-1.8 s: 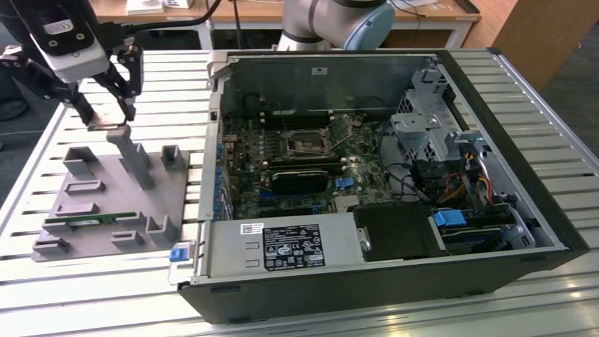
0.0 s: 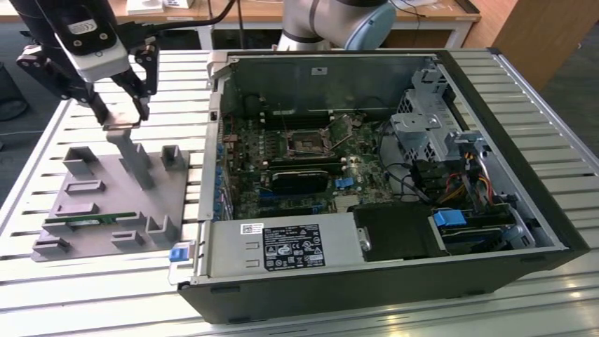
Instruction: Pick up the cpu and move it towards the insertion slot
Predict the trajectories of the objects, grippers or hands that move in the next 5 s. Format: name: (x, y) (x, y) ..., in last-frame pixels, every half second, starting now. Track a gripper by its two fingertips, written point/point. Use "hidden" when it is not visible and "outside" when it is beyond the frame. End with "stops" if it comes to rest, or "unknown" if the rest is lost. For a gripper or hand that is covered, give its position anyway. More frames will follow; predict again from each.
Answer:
square metallic CPU: (122, 120) (125, 119) (130, 119) (134, 118) (138, 118) (143, 117) (147, 117) (152, 117) (156, 117) (159, 116) (163, 116)
gripper: (143, 115)/(107, 117) (147, 115)/(112, 117) (151, 115)/(116, 117) (155, 114)/(120, 117) (159, 114)/(124, 117) (163, 114)/(128, 116) (168, 114)/(133, 116) (172, 114)/(137, 116) (175, 114)/(141, 116) (179, 114)/(144, 116) (182, 114)/(148, 116)

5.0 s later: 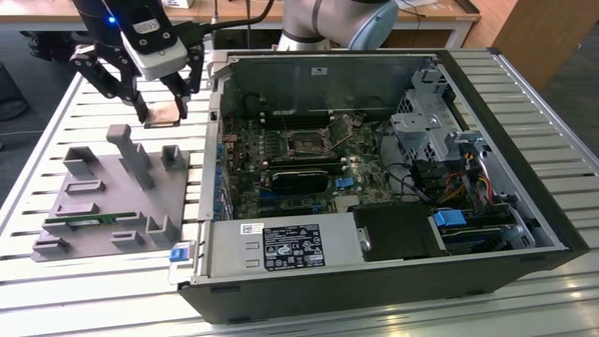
square metallic CPU: (163, 116) (166, 116) (169, 116) (172, 115) (175, 114) (179, 113) (182, 113) (185, 113) (188, 113) (191, 112) (195, 112)
gripper: (182, 114)/(148, 116) (185, 113)/(151, 116) (188, 113)/(154, 115) (192, 113)/(157, 115) (195, 113)/(161, 115) (198, 113)/(164, 115) (201, 113)/(167, 115) (204, 113)/(170, 115) (207, 113)/(173, 115) (210, 112)/(177, 115) (214, 112)/(180, 114)

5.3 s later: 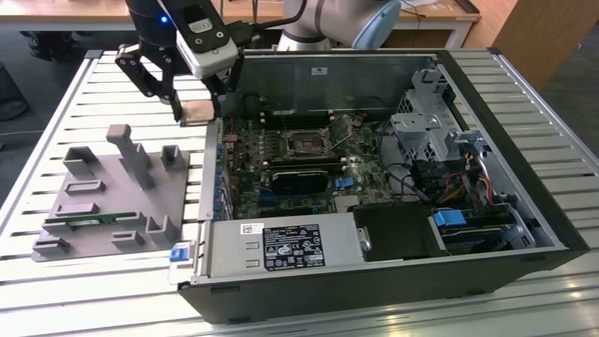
square metallic CPU: (197, 112) (201, 112) (205, 112) (211, 112) (216, 111) (220, 111) (224, 110) (229, 109) (233, 108) (237, 108) (241, 107)
gripper: (216, 112)/(183, 114) (220, 112)/(187, 114) (224, 112)/(191, 114) (229, 112)/(196, 114) (234, 111)/(201, 113) (238, 110)/(206, 112) (243, 109)/(210, 111) (247, 108)/(215, 110) (251, 108)/(219, 110) (255, 107)/(223, 109) (259, 106)/(227, 108)

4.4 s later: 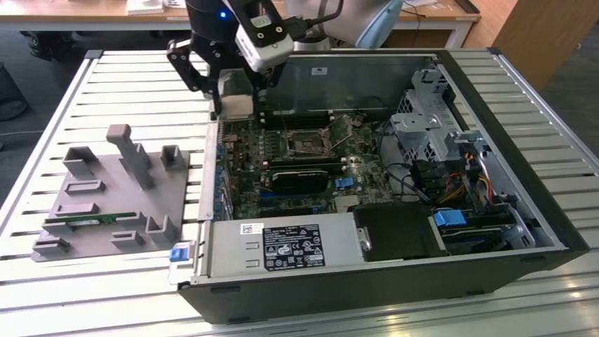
square metallic CPU: (237, 108) (240, 107) (244, 106) (247, 106) (250, 105) (254, 104) (258, 103) (261, 102) (264, 101) (267, 100) (270, 99)
gripper: (254, 107)/(222, 109) (258, 106)/(226, 108) (261, 106)/(230, 108) (265, 105)/(233, 107) (268, 104)/(236, 106) (271, 103)/(239, 105) (274, 103)/(243, 104) (276, 102)/(245, 104) (279, 101)/(248, 103) (282, 100)/(251, 102) (285, 100)/(254, 102)

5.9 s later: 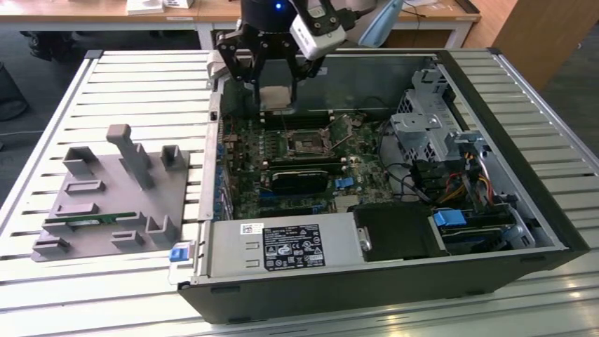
square metallic CPU: (275, 97) (279, 96) (283, 94) (287, 93) (290, 92) (292, 91) (295, 91) (297, 90) (300, 90) stops
gripper: (290, 97)/(260, 99) (294, 95)/(264, 97) (298, 94)/(269, 95) (302, 93)/(272, 95) (304, 92)/(275, 94) (307, 92)/(278, 93) (309, 91)/(280, 93) (311, 91)/(282, 92) (314, 90)/(285, 91) stops

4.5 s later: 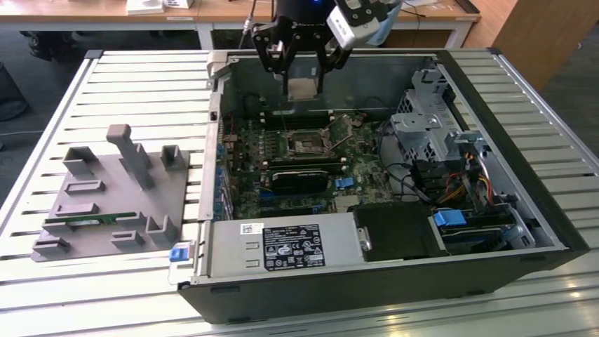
square metallic CPU: (302, 89) (303, 88) (304, 86) (306, 84) (307, 81) (308, 79) (310, 77) (313, 76) (316, 74) stops
gripper: (316, 89)/(287, 91) (317, 88)/(288, 89) (317, 86)/(289, 87) (318, 84)/(290, 85) (319, 82)/(291, 83) (320, 80)/(293, 81) (322, 77)/(294, 79) (325, 76)/(297, 77) (329, 75)/(302, 76) stops

